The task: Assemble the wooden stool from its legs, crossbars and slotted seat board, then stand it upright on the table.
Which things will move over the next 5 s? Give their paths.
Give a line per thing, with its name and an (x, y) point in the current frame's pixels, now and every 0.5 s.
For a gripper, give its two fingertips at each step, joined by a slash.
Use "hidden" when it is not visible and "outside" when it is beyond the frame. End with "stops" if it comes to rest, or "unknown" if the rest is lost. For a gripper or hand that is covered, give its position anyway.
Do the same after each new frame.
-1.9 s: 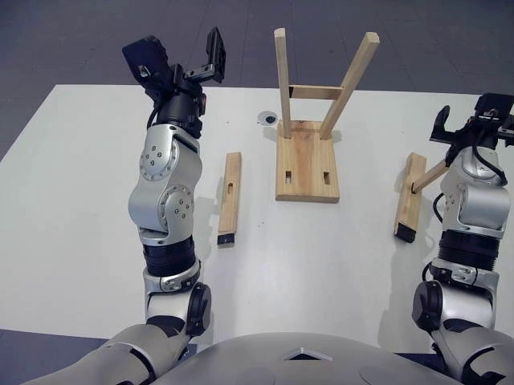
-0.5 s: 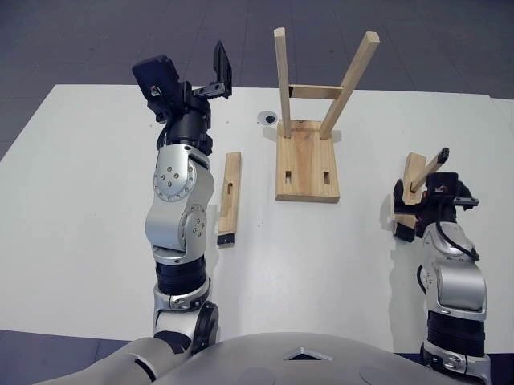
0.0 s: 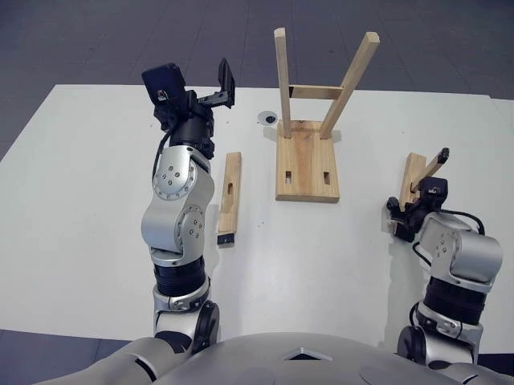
wooden leg with crossbar: (416, 191) (416, 191) (478, 47) (398, 19) (351, 42) (346, 44) (338, 51) (332, 58) (316, 72) (282, 95) (271, 116)
left gripper: (167, 71)/(224, 58) (169, 84)/(226, 74) (157, 85)/(213, 71) (197, 0)/(263, 0) (233, 0)/(296, 0) (225, 0)/(278, 0) (250, 0)/(283, 0) (259, 0)/(281, 0) (249, 12)/(268, 12) (226, 43)/(245, 41) (223, 70)/(241, 68)
right gripper: (392, 198)/(434, 198) (399, 197)/(419, 193) (451, 66)/(482, 69) (382, 34)/(411, 26) (330, 85)/(358, 64) (326, 87)/(353, 66) (317, 95)/(343, 72) (312, 102)/(338, 78) (317, 128)/(343, 101) (334, 184)/(361, 154) (325, 208)/(352, 181)

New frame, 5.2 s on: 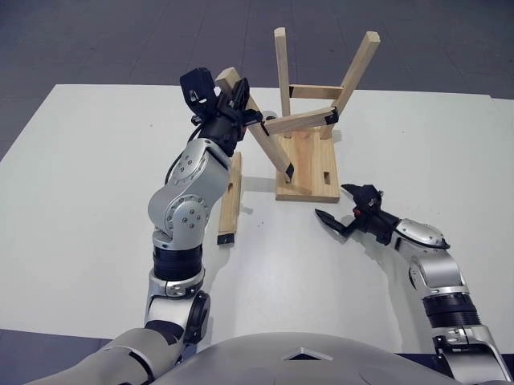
wooden leg with crossbar: (272, 124) (272, 129) (271, 131) (272, 139) (272, 136) stops
slotted wooden leg: (230, 198) (230, 198) (230, 198) (230, 198) (230, 198) (230, 198) (230, 198) (226, 196) (219, 189) (206, 140) (213, 14)
left gripper: (226, 80)/(245, 78) (229, 86)/(248, 84) (233, 88)/(252, 85) (245, 106)/(264, 104) (243, 116)/(268, 114) (222, 101)/(267, 95) (206, 174)/(254, 192) (210, 195)/(241, 207) (206, 198)/(223, 204) (191, 154)/(212, 162) (189, 32)/(222, 53)
right gripper: (315, 209)/(341, 185) (304, 204)/(333, 184) (303, 199)/(334, 181) (311, 179)/(350, 164) (313, 166)/(356, 156) (316, 164)/(358, 154) (345, 161)/(392, 160) (345, 156)/(392, 154) (351, 141)/(398, 140) (372, 85)/(419, 94) (359, 0)/(419, 0)

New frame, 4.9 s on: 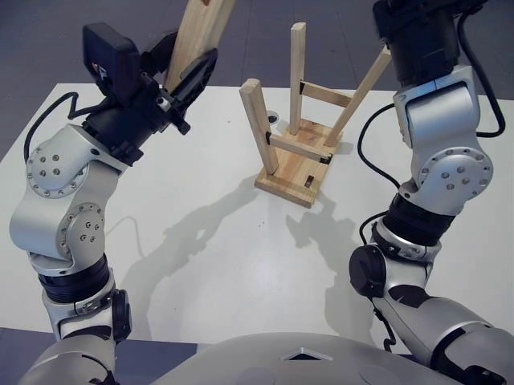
wooden leg with crossbar: (271, 134) (271, 134) (271, 134) (271, 134) (271, 134) (271, 133) (271, 131) (269, 131) (276, 134) (290, 139) (304, 144)
slotted wooden leg: (206, 12) (242, 22) (264, 32) (270, 38) (268, 44) (275, 51) (320, 32) (392, 69) (416, 109) (406, 118) (395, 126)
left gripper: (183, 30)/(217, 50) (213, 43)/(244, 68) (233, 55)/(261, 80) (239, 60)/(266, 86) (237, 65)/(263, 90) (245, 61)/(277, 91) (216, 45)/(265, 73) (118, 62)/(172, 59) (75, 73)/(127, 53) (86, 65)/(136, 44) (96, 58)/(145, 35)
right gripper: (365, 0)/(426, 0) (332, 0)/(392, 0) (309, 0)/(366, 0) (303, 0)/(341, 0) (307, 0)/(334, 0) (306, 0)/(331, 0) (364, 0)/(391, 0) (432, 31)/(454, 35) (443, 60)/(461, 65) (433, 72)/(449, 78) (422, 84)/(438, 91)

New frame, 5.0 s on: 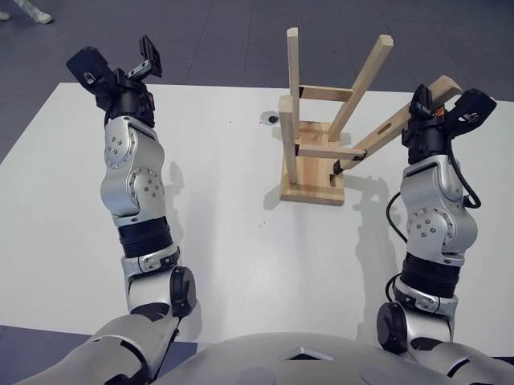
wooden stool seat with two attached legs: (320, 133) (320, 135) (320, 136) (321, 136) (321, 134) (322, 133) (319, 131) (315, 128) (311, 125) (312, 123) (313, 121)
wooden leg with crossbar: (304, 144) (302, 147) (300, 147) (303, 146) (306, 146) (310, 145) (310, 143) (306, 140) (303, 136) (303, 134) (304, 132)
slotted wooden leg: (395, 126) (389, 142) (396, 148) (398, 148) (395, 146) (392, 144) (386, 141) (378, 137) (369, 133) (370, 131) (371, 129)
left gripper: (96, 58)/(145, 35) (99, 64)/(148, 43) (101, 66)/(150, 45) (105, 65)/(155, 45) (111, 63)/(163, 45) (117, 61)/(172, 44) (136, 54)/(192, 39) (163, 43)/(221, 32) (191, 32)/(250, 24) (164, 39)/(220, 29) (138, 46)/(191, 34)
right gripper: (422, 84)/(438, 91) (419, 102)/(434, 108) (429, 110)/(443, 116) (429, 110)/(444, 116) (422, 107)/(438, 113) (414, 105)/(433, 110) (403, 102)/(424, 108) (389, 100)/(412, 106) (376, 99)/(401, 105) (418, 87)/(439, 97) (460, 76)/(476, 88)

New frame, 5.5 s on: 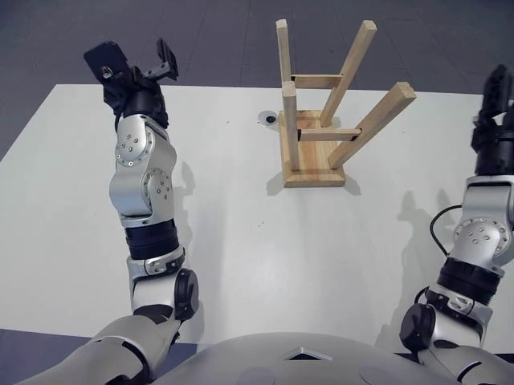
wooden stool seat with two attached legs: (314, 120) (315, 116) (312, 119) (319, 123) (319, 124) (314, 122) (314, 122) (304, 124) (292, 126) (270, 134) (258, 139)
wooden leg with crossbar: (304, 130) (298, 124) (300, 128) (301, 132) (292, 132) (278, 121) (274, 117) (255, 113) (232, 110) (211, 102) (203, 97)
slotted wooden leg: (371, 127) (363, 128) (365, 127) (369, 135) (361, 139) (339, 138) (333, 139) (306, 140) (272, 142) (214, 138) (184, 136)
left gripper: (111, 53)/(161, 38) (221, 78)/(275, 96) (206, 99)/(258, 109) (233, 101)/(281, 123) (241, 124)/(285, 150) (158, 26)/(199, 31) (75, 0)/(112, 0) (70, 5)/(110, 0) (82, 12)/(128, 0) (92, 29)/(142, 17) (95, 51)/(149, 43)
right gripper: (502, 65)/(512, 80) (371, 116)/(422, 119) (370, 120)/(422, 120) (375, 123)/(427, 124) (411, 57)/(463, 66) (377, 60)/(417, 72) (354, 74)/(403, 69) (354, 74)/(403, 59) (357, 71)/(403, 48) (328, 103)/(365, 65) (316, 111)/(355, 72)

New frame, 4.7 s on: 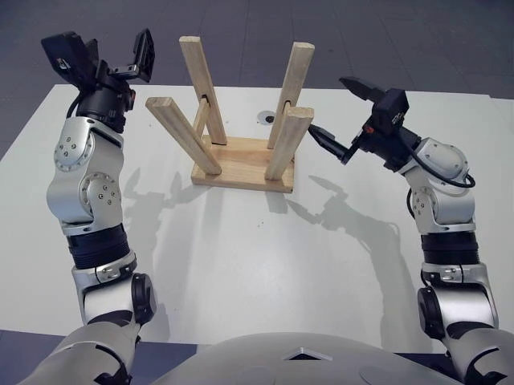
wooden stool seat with two attached legs: (258, 139) (258, 139) (273, 143) (288, 147) (306, 151) (306, 151) (306, 151) (307, 152) (299, 172) (298, 194) (305, 208)
wooden leg with crossbar: (203, 97) (203, 97) (217, 100) (230, 104) (254, 105) (254, 105) (254, 105) (253, 107) (239, 126) (234, 154) (239, 180)
slotted wooden leg: (184, 136) (184, 136) (204, 142) (223, 149) (240, 148) (240, 148) (240, 148) (242, 150) (230, 151) (227, 154) (237, 160)
left gripper: (95, 39)/(147, 29) (95, 59)/(151, 52) (140, 76)/(195, 76) (186, 94)/(239, 100) (156, 52)/(216, 48) (145, 106)/(172, 132) (189, 103)/(211, 126) (218, 111)/(234, 127) (217, 99)/(227, 111) (223, 98)/(231, 103) (243, 115)/(251, 110)
right gripper: (308, 125)/(340, 79) (322, 102)/(365, 68) (327, 98)/(373, 68) (332, 95)/(380, 68) (359, 87)/(411, 70) (412, 84)/(448, 42) (376, 138)/(394, 102) (355, 158)/(370, 136) (343, 137)/(359, 123) (325, 124)/(336, 116) (301, 124)/(309, 126)

